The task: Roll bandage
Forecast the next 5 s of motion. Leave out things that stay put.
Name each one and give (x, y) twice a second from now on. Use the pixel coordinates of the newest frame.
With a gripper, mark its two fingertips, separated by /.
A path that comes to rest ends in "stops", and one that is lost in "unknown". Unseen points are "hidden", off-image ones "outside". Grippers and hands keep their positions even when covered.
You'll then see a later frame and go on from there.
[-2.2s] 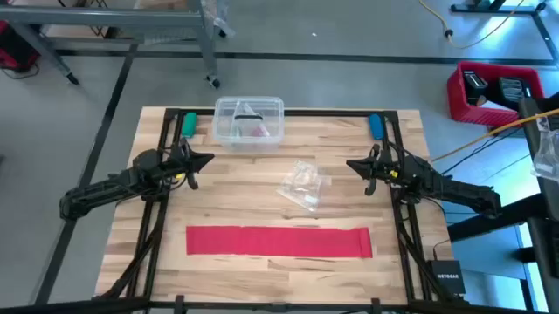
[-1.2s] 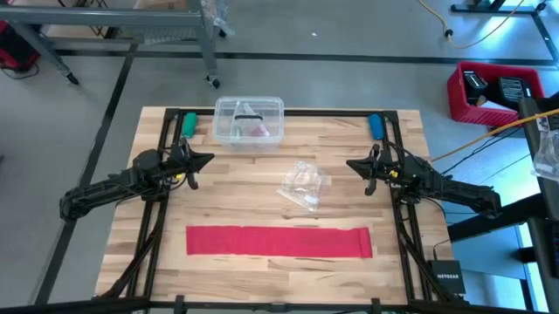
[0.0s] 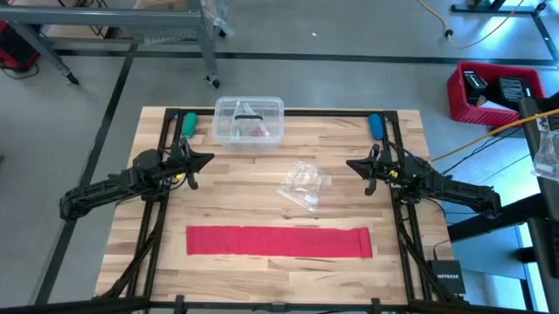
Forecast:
red bandage: (279, 242) (279, 242) (279, 242) (279, 242) (279, 242) (279, 242) (279, 242) (279, 242) (278, 241) (277, 241) (273, 232)
robot's left gripper: (215, 157)/(215, 157) (215, 157)/(215, 157) (215, 157)/(215, 157) (213, 153)/(213, 153) (214, 153)/(214, 153) (213, 152)/(213, 152) (213, 152)/(213, 153) (213, 153)/(213, 153) (214, 153)/(214, 154) (213, 152)/(214, 152) (220, 138)/(220, 138)
robot's right gripper: (347, 162)/(347, 162) (347, 162)/(347, 162) (350, 159)/(350, 158) (353, 148)/(353, 147) (336, 181)/(336, 181) (352, 235)/(352, 235) (365, 245)/(371, 241) (361, 245)/(372, 239) (359, 249)/(369, 242) (359, 242)/(361, 239) (334, 197)/(335, 193)

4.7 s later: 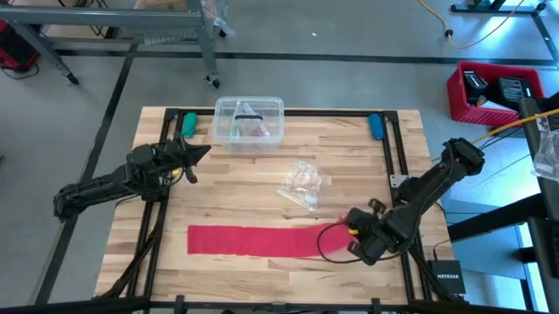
red bandage: (276, 241) (271, 227) (266, 225) (265, 225) (265, 225) (265, 225) (266, 225) (266, 222) (273, 198) (278, 177) (278, 171)
robot's left gripper: (212, 147)/(212, 147) (234, 136)/(234, 136) (273, 146)/(273, 147) (283, 160)/(283, 163) (286, 156)/(286, 167) (288, 158)/(288, 169) (289, 161)/(290, 167) (289, 162)/(289, 162) (280, 131)/(280, 132) (279, 118)/(279, 119) (278, 111)/(278, 112)
robot's right gripper: (351, 226)/(353, 222) (327, 176)/(328, 172) (304, 163)/(305, 159) (298, 167)/(298, 163) (297, 169)/(296, 165) (297, 171)/(297, 167) (297, 172)/(296, 167) (302, 165)/(302, 157) (333, 164)/(334, 149) (309, 164)/(310, 150) (306, 145)/(310, 132)

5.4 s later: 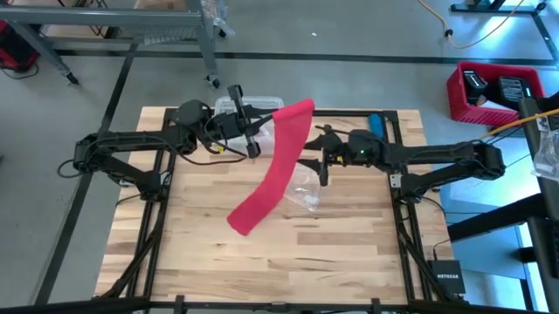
red bandage: (279, 167) (279, 166) (280, 166) (281, 167) (281, 169) (279, 170) (281, 165) (289, 160) (305, 160) (315, 167) (314, 166)
robot's left gripper: (277, 111)/(278, 112) (278, 110)/(278, 111) (278, 111)/(278, 112) (278, 111)/(278, 112) (277, 116)/(278, 117) (273, 117)/(273, 118) (273, 116)/(273, 117) (264, 91)/(265, 92) (271, 97)/(271, 98) (283, 122)/(283, 123) (291, 153)/(291, 154)
robot's right gripper: (296, 159)/(298, 146) (302, 159)/(305, 147) (306, 158)/(308, 148) (300, 162)/(303, 150) (287, 159)/(288, 149) (286, 156)/(286, 153) (287, 158)/(287, 157) (295, 181)/(295, 181) (314, 187)/(313, 187) (326, 175)/(326, 174) (324, 138)/(324, 138)

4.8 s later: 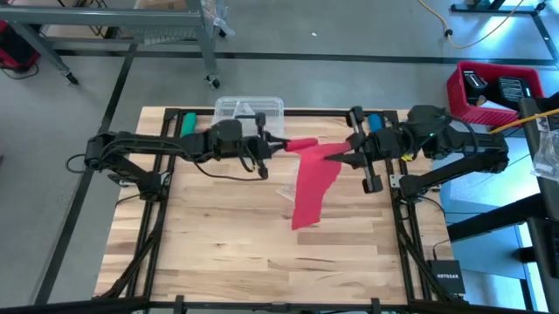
red bandage: (314, 175) (314, 153) (328, 126) (320, 123) (313, 120) (308, 129) (307, 157) (308, 163) (311, 169) (312, 174) (314, 176)
robot's left gripper: (290, 141)/(290, 142) (291, 158)/(291, 159) (292, 170)/(292, 171) (290, 170)/(290, 171) (292, 163)/(292, 164) (295, 179)/(295, 180) (294, 189)/(294, 190) (295, 191)/(294, 192) (297, 199)/(297, 200) stops
robot's right gripper: (324, 156)/(324, 156) (338, 114)/(338, 114) (349, 68)/(350, 67) (315, 76)/(315, 76) (313, 69)/(313, 68) (301, 65)/(301, 65) (290, 117)/(292, 114) (292, 129)/(296, 119) (297, 141)/(301, 129) (305, 162)/(307, 150) (299, 151)/(301, 136)

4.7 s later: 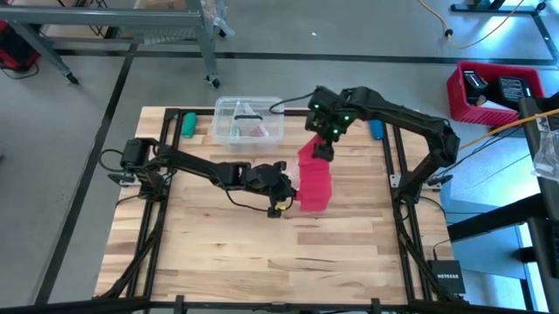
red bandage: (314, 175) (314, 176) (320, 181) (315, 178) (306, 193) (300, 208) (300, 206) (302, 200) (304, 193) (303, 185) (302, 178)
robot's left gripper: (298, 196)/(297, 196) (298, 196)/(298, 196) (299, 196)/(299, 197) (299, 197)/(299, 198) (288, 192)/(288, 193) (290, 190)/(289, 191) (294, 184)/(294, 184) (297, 174)/(297, 175) (294, 167)/(294, 168) (294, 165)/(294, 166) (280, 130)/(280, 131)
robot's right gripper: (314, 157)/(317, 143) (319, 167)/(319, 152) (332, 173)/(332, 156) (325, 160)/(328, 144) (315, 151)/(319, 132) (327, 172)/(329, 154) (320, 198)/(322, 182) (315, 211)/(316, 195) (313, 216)/(312, 202) (306, 212)/(306, 211) (317, 223)/(317, 223)

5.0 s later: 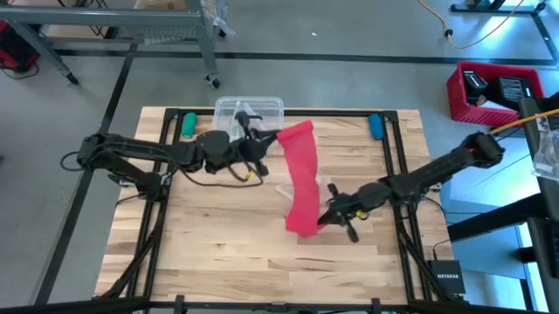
red bandage: (302, 178) (309, 158) (316, 139) (309, 150) (302, 161) (300, 163) (300, 160) (302, 163) (302, 166) (300, 162) (300, 154)
robot's left gripper: (280, 130)/(280, 131) (286, 139)/(286, 140) (297, 184)/(297, 184) (291, 222)/(291, 223) (292, 196)/(292, 196) (290, 160)/(290, 161) (290, 160)/(290, 161) (287, 178)/(287, 179) (283, 196)/(283, 197) (285, 161)/(285, 162) (285, 145)/(285, 146)
robot's right gripper: (317, 223)/(317, 223) (326, 195)/(326, 194) (330, 104)/(330, 103) (329, 110)/(335, 101) (338, 169)/(339, 156) (315, 167)/(317, 155) (306, 165)/(307, 154) (312, 133)/(312, 133) (313, 130)/(313, 129) (308, 156)/(310, 147) (311, 160)/(313, 142)

